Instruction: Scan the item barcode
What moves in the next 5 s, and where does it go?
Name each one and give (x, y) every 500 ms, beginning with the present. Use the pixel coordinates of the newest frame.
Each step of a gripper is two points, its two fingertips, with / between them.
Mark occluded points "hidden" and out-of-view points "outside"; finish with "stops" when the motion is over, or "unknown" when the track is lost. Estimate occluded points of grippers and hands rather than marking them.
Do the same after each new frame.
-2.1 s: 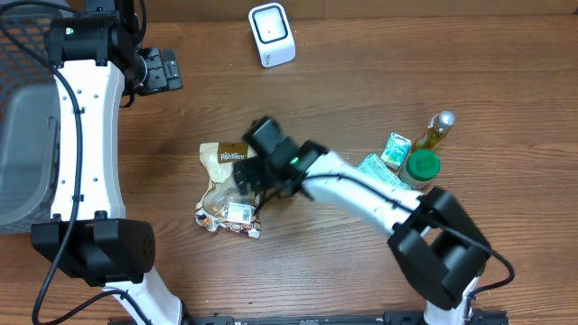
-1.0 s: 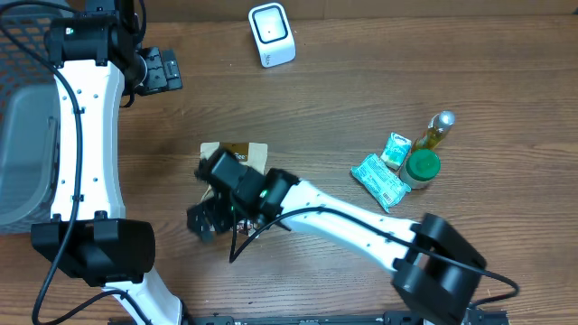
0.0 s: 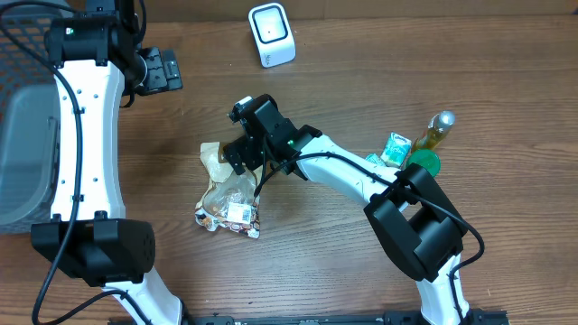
beige and brown snack pouch: (231, 188) (246, 190) (261, 192) (271, 191) (277, 190) (282, 188) stops
robot's right gripper: (240, 159)/(270, 137) (241, 171)/(270, 150) (271, 182)/(304, 164) (302, 176)/(342, 169) (329, 203)/(333, 202) (292, 227)/(296, 225) (294, 239)/(300, 237) (293, 239)/(300, 236) (304, 241)/(304, 241) (298, 232)/(298, 232) (299, 233)/(300, 232)

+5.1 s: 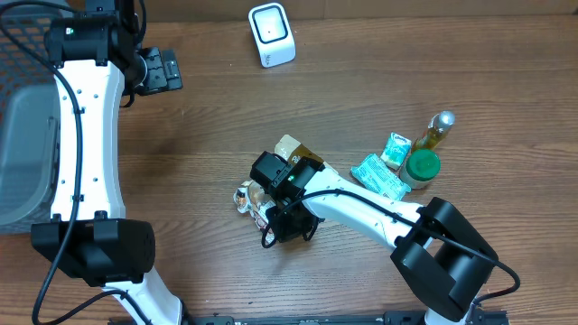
beige and brown snack pouch: (284, 187) (284, 187) (284, 187) (284, 186) (283, 184) (280, 183) (280, 181) (279, 180) (277, 173) (274, 168) (273, 165)
robot's right gripper: (300, 233)/(300, 233) (304, 237)/(306, 237) (301, 233)/(303, 232) (296, 227)/(300, 225) (286, 213)/(289, 211) (277, 205)/(280, 203) (278, 202)/(287, 198) (285, 212)/(295, 208) (276, 198)/(286, 193) (265, 189)/(287, 180) (287, 169)/(327, 157)

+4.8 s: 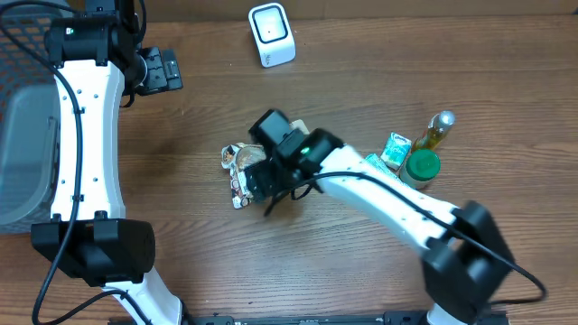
beige and brown snack pouch: (273, 165) (273, 165) (273, 165) (273, 166) (271, 167) (268, 169) (267, 168) (266, 165) (262, 163) (266, 158) (281, 133)
robot's right gripper: (265, 188)/(298, 173) (310, 155)/(352, 149) (306, 151)/(342, 146) (296, 169)/(329, 161) (293, 171)/(324, 162) (294, 173)/(315, 167) (294, 169)/(322, 161) (294, 164)/(325, 153) (295, 167)/(306, 164) (300, 167)/(306, 165) (294, 137)/(294, 137)

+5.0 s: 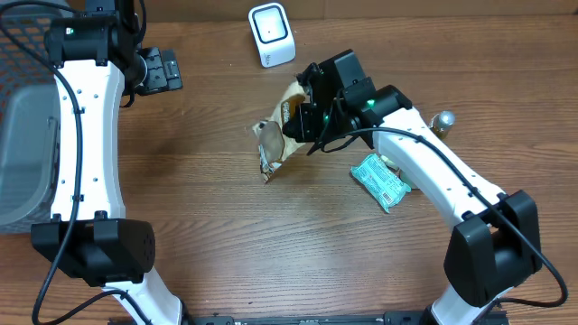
beige and brown snack pouch: (281, 133) (279, 137) (276, 141) (271, 162) (265, 181) (259, 182) (258, 183) (257, 185) (257, 187) (256, 191) (259, 191)
robot's right gripper: (294, 137)/(294, 137) (294, 143)/(294, 143) (290, 137)/(290, 137) (305, 169)/(315, 168) (295, 156)/(328, 148) (273, 178)/(308, 165) (264, 158)/(300, 147) (269, 170)/(305, 159) (268, 167)/(305, 156) (266, 179)/(302, 166) (273, 179)/(297, 170)

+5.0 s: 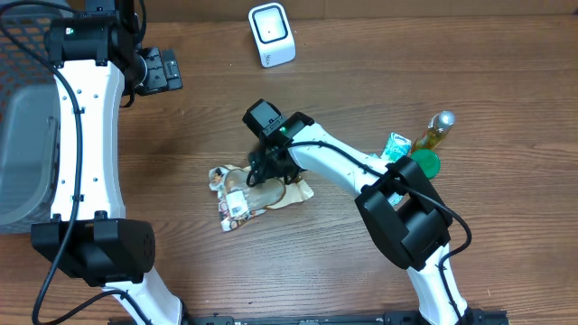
beige and brown snack pouch: (259, 191) (271, 165) (278, 149) hidden (285, 0) (285, 4) (290, 1) hidden hidden (289, 0) (284, 3)
robot's right gripper: (273, 179)/(297, 170) (293, 154)/(302, 152) (304, 113)/(313, 113) outside outside (304, 7)/(313, 4) outside outside outside outside (291, 7)/(298, 4)

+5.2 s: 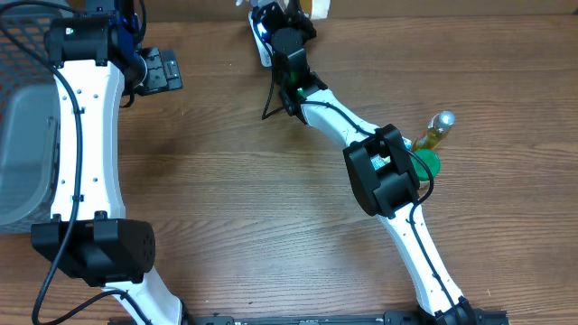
beige and brown snack pouch: (283, 5) (281, 10) (291, 18) (317, 107) (323, 138) stops
robot's right gripper: (296, 13)/(302, 9) (293, 25)/(299, 21) (302, 28)/(308, 24) (334, 105)/(342, 101) (334, 119)/(374, 110) stops

